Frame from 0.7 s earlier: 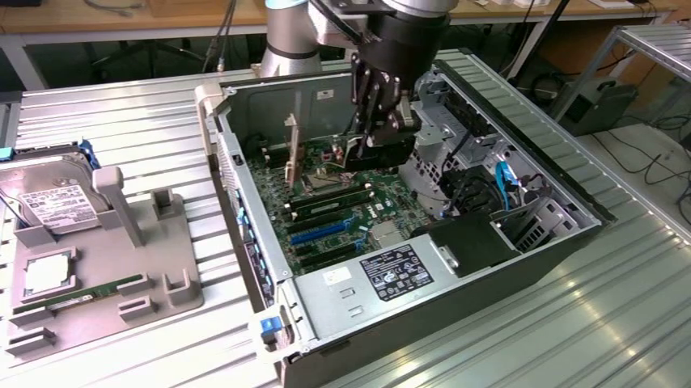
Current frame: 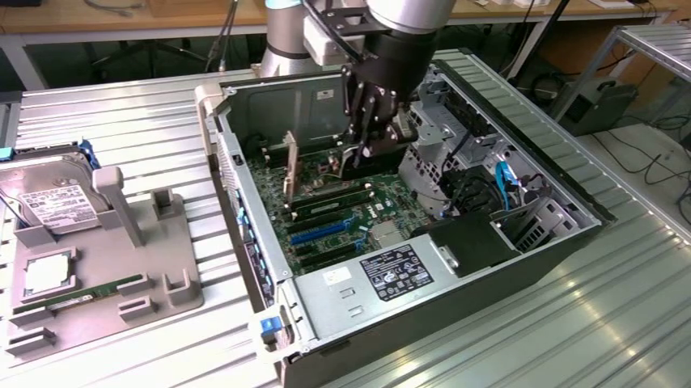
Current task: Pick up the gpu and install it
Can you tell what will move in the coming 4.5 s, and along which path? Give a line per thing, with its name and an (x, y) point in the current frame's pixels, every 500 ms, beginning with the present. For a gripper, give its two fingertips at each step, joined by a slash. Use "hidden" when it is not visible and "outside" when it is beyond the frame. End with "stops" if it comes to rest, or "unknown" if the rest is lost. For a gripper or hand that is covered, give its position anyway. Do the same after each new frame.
graphics card with metal bracket: (347, 165) (336, 175) (329, 184) (327, 190) (324, 197) (323, 203) (323, 209) (322, 214) stops
gripper: (356, 154)/(361, 163) (339, 166)/(345, 175) (336, 175)/(342, 184) (335, 182)/(340, 191) (334, 190)/(339, 199) (334, 196)/(339, 205) (333, 201)/(338, 210) (332, 205)/(337, 215) stops

